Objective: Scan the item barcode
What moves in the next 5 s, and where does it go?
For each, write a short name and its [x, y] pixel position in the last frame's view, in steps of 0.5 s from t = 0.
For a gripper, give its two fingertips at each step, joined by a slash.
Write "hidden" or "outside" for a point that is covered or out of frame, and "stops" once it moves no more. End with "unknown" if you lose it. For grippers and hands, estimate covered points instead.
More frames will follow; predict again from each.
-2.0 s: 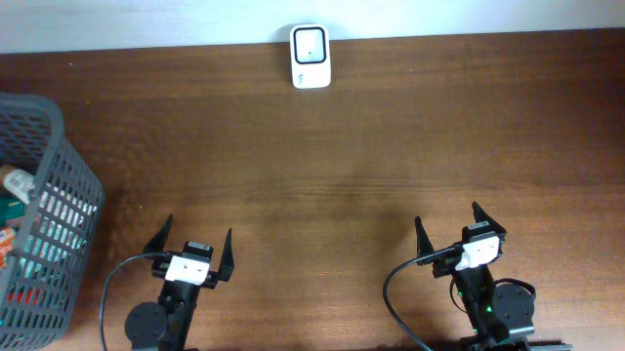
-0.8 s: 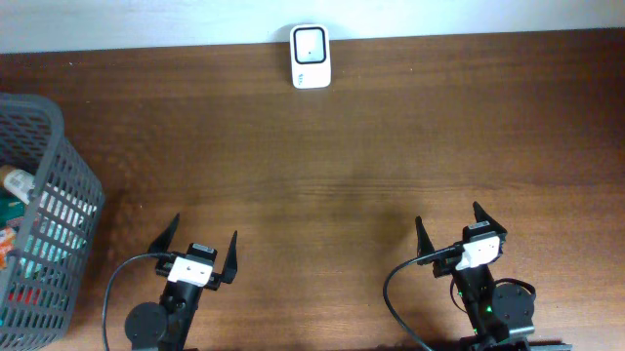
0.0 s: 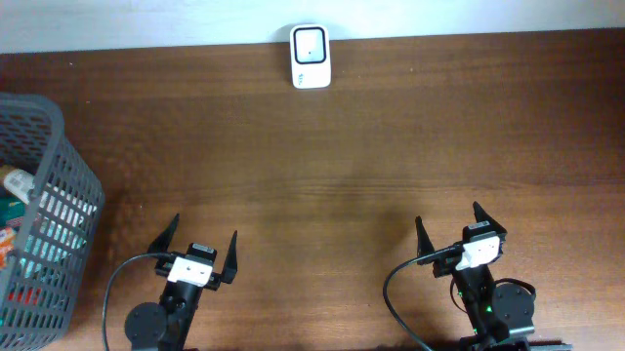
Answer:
white tube with gold cap: [41, 198] [41, 198] [41, 198] [41, 198] [41, 198] [41, 198] [41, 198] [40, 181] [59, 149] [168, 160] [278, 171]
robot's left gripper: [180, 216]/[232, 233] [165, 202]/[223, 218] [166, 131]/[219, 145] [58, 74]/[110, 56] outside [26, 229]/[48, 193] [44, 214]/[59, 193] [15, 176]/[19, 172] [118, 110]/[124, 109] [322, 164]/[325, 164] [295, 163]/[334, 157]

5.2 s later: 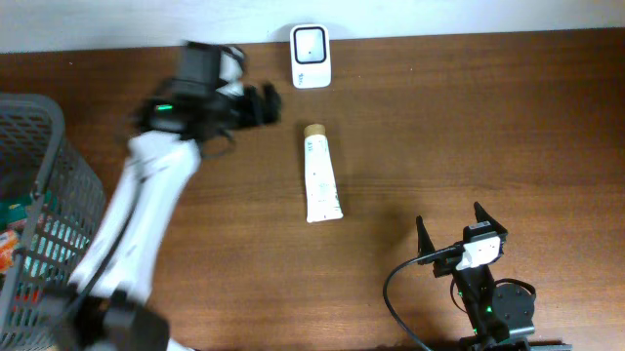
light teal wipes packet: [45, 249] [45, 249] [45, 249] [44, 249] [21, 187] [147, 147] [261, 169] [274, 184] stops
robot's left gripper: [225, 101]/[272, 92] outside [6, 281]/[23, 235] [34, 264]/[39, 249] outside [140, 119]/[140, 119] [261, 165]/[261, 165] [230, 141]/[273, 135] outside/[8, 121] outside/[12, 221] [8, 257]/[32, 245]

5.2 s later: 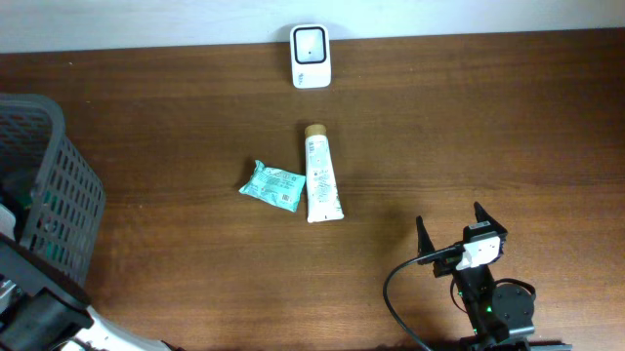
small orange tissue pack: hidden hidden [198, 91] hidden [368, 184] stops
green 3M gloves package: [23, 252] [23, 252] [23, 252] [23, 252] [23, 252] [23, 252] [23, 252] [23, 252] [16, 254] [15, 253] [93, 221]
robot's left gripper: [22, 253]/[22, 253] outside [201, 104]/[201, 104] [370, 167]/[370, 167] [329, 127]/[354, 141] outside outside/[20, 206] [23, 246]/[63, 225] [51, 240]/[51, 240] outside [103, 97]/[103, 97]

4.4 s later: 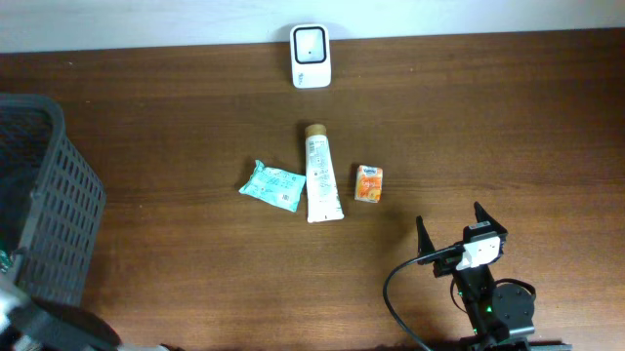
white tube with gold cap: [321, 175] [321, 175] [321, 175] [324, 175] [336, 175] stops
light teal wipes packet: [273, 186] [273, 186] [273, 186] [277, 187] [297, 189] stops
green 3M gloves package: [0, 259] [77, 227] [155, 195] [220, 173] [238, 188] [231, 191] stops
robot's left gripper: outside [30, 92]/[30, 92] [233, 125]/[233, 125] [240, 155]/[240, 155] [272, 170]/[273, 169] [188, 70]/[240, 64] outside/[22, 138] outside outside outside outside

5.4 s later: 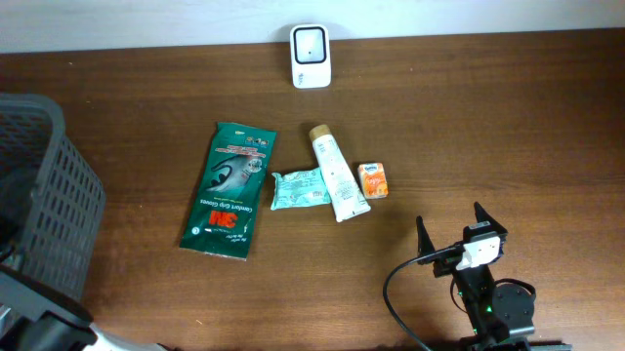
small jar with green lid: hidden hidden hidden [64, 203] [62, 203] [61, 203] [32, 189] [83, 130] [197, 95] [284, 127] [292, 136]
robot's left gripper: outside/[6, 237] outside outside/[16, 86] outside [5, 213]/[41, 173] [31, 220]/[68, 188] [42, 217]/[67, 196] outside [219, 80]/[252, 82] [281, 126]/[306, 130] [271, 95]/[316, 98]

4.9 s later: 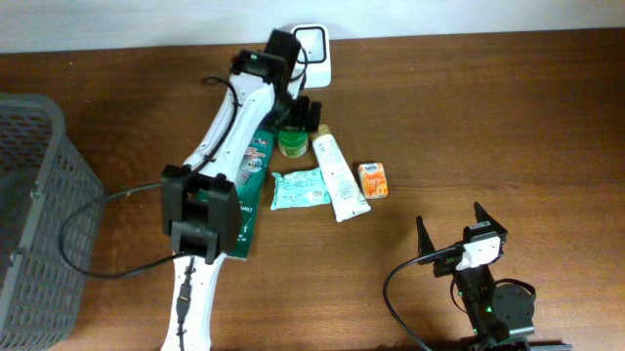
small orange tissue pack: [373, 180] [373, 180] [373, 180] [373, 180] [373, 181] [378, 183] [398, 184] [395, 165] [395, 165] [387, 161] [375, 155]
robot's left gripper: [275, 121]/[318, 123] [159, 69]/[205, 67] [141, 71]/[185, 69] stops
robot's right gripper: [421, 219]/[471, 205] [418, 219]/[468, 202] [398, 210]/[443, 179] [379, 157]/[417, 146] [356, 174]/[364, 176] [376, 189]/[385, 191] [374, 198]/[388, 198] [404, 158]/[419, 161] [399, 164]/[414, 171] [403, 175]/[403, 175] [376, 144]/[376, 144]

